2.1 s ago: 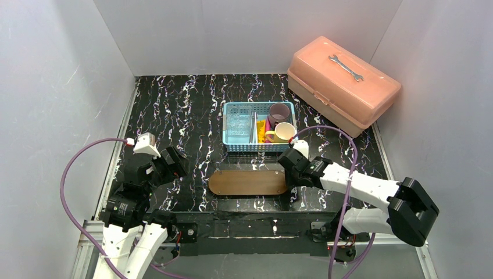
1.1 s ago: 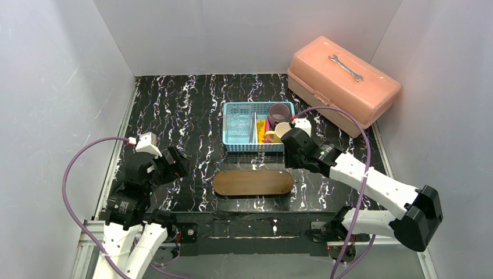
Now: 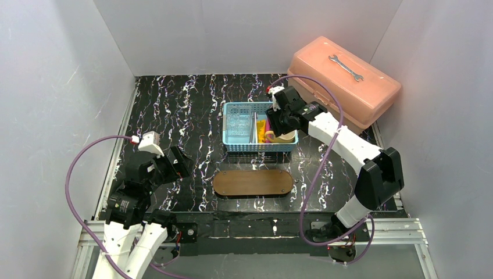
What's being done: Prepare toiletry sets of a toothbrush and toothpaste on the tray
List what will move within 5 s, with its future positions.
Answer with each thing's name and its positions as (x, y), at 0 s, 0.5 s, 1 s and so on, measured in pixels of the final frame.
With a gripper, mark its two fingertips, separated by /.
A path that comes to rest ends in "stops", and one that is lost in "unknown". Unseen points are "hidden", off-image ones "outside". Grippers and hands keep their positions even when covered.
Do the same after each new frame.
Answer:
yellow mug: (283, 133) (283, 133) (283, 133) (282, 133) (268, 132) (251, 140) (233, 161) (221, 177) stops
robot's left gripper: (173, 164)/(194, 161) (173, 164)/(194, 161) (173, 164)/(194, 161) (174, 164)/(194, 161) (173, 164)/(194, 161) (167, 166)/(188, 160) (151, 173)/(172, 161) (137, 184)/(155, 166) stops
robot's right gripper: (275, 132)/(285, 127) (273, 136)/(281, 132) (276, 138)/(279, 136) (276, 134)/(278, 134) (265, 124)/(266, 123) (240, 148)/(242, 146) (226, 169)/(228, 168) (218, 180)/(219, 179) (214, 182)/(215, 181) (213, 183)/(215, 182) (210, 184)/(214, 180)

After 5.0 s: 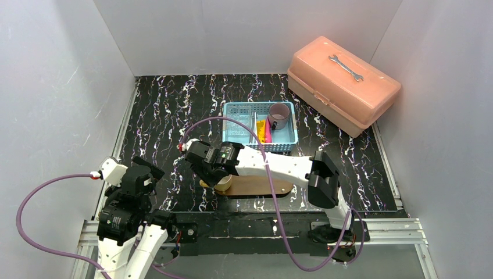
purple mug: (279, 116) (279, 116) (279, 116) (279, 116) (279, 116) (279, 116) (279, 116) (279, 116) (277, 115) (278, 109) (278, 126)
robot's left gripper: (137, 185)/(155, 166) (137, 184)/(156, 166) (140, 181)/(159, 163) (141, 179)/(160, 163) (141, 178)/(161, 162) (142, 178)/(161, 162) (142, 178)/(161, 162) (142, 178)/(162, 162) (142, 178)/(162, 162) (143, 177)/(163, 161) (146, 175)/(167, 161)
robot's right gripper: (208, 183)/(214, 177) (217, 156)/(226, 149) (249, 122)/(260, 117) (262, 111)/(274, 109) (264, 105)/(276, 106) (264, 104)/(274, 106) (269, 107)/(273, 108) (271, 108)/(271, 108) (272, 103)/(272, 103) (270, 101)/(270, 101) (269, 131)/(269, 131)

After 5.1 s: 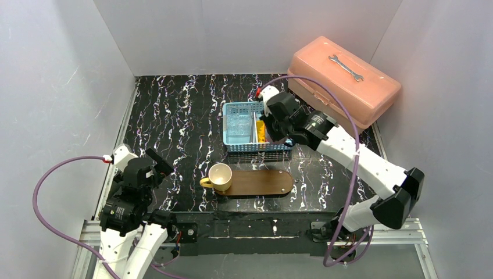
purple mug: (278, 130) (278, 155) (280, 172) (282, 176) stops
robot's right gripper: (269, 130)/(270, 129) (269, 159)/(269, 158) (274, 177)/(274, 176) (277, 180)/(277, 179) (276, 182)/(276, 181) (276, 182)/(278, 177) (272, 169)/(276, 159) (253, 139)/(263, 128) (242, 122)/(252, 117) (234, 121)/(241, 119) (237, 118)/(244, 117)

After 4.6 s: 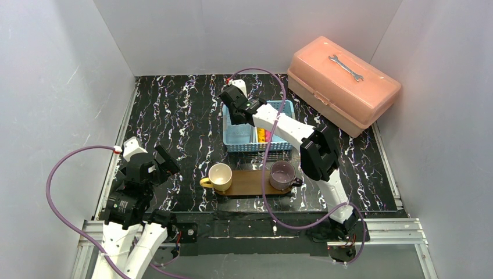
clear plastic holder: (239, 126) (239, 126) (239, 126) (239, 123) (239, 119) (246, 113) (252, 123) (254, 140) (253, 153) (253, 162) (252, 167)
robot's right gripper: (236, 118)/(243, 117) (236, 117)/(243, 116) (236, 119)/(241, 118) (238, 118)/(240, 118) (242, 110)/(244, 109) (249, 106)/(251, 105) (257, 122)/(258, 121) (257, 140)/(258, 138) (256, 154)/(256, 152) (257, 165)/(257, 163) (253, 171)/(252, 169)

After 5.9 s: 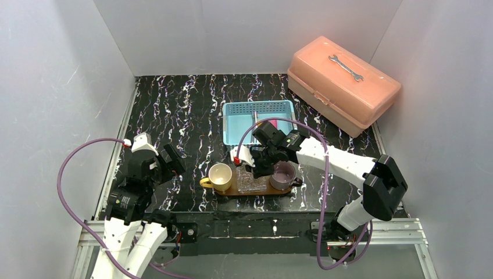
robot's right gripper: (254, 176)/(254, 175) (255, 179)/(255, 176) (256, 178)/(255, 171) (254, 168)/(254, 158) (248, 142)/(260, 121) (249, 126)/(267, 112) (256, 119)/(270, 114) (257, 124)/(270, 121) (259, 126)/(271, 124) (258, 131)/(267, 130) (262, 130)/(263, 130)

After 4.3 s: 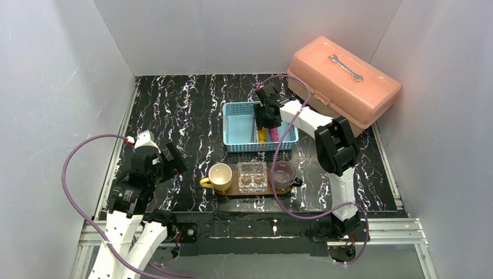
yellow toothpaste tube: (262, 131) (262, 131) (266, 129) (267, 119) (256, 131) (241, 150) (228, 152) (216, 149) (213, 148) (212, 150) (214, 161)
robot's left gripper: (163, 167)/(185, 159) (163, 167)/(185, 159) (164, 167)/(186, 159) (165, 166)/(187, 159) (181, 159)/(201, 155) (201, 151)/(216, 149) (210, 156)/(219, 159) (215, 163)/(219, 169) (216, 166)/(217, 172) (216, 169)/(216, 171) (216, 176)/(216, 179)
robot's right gripper: (259, 128)/(270, 127) (259, 131)/(266, 130) (262, 129)/(263, 129) (267, 121)/(268, 121) (266, 110)/(267, 110) (252, 133)/(253, 132) (233, 149)/(234, 148) (222, 144)/(223, 143) (213, 141)/(214, 141) (212, 142)/(213, 141) (220, 152)/(230, 142)

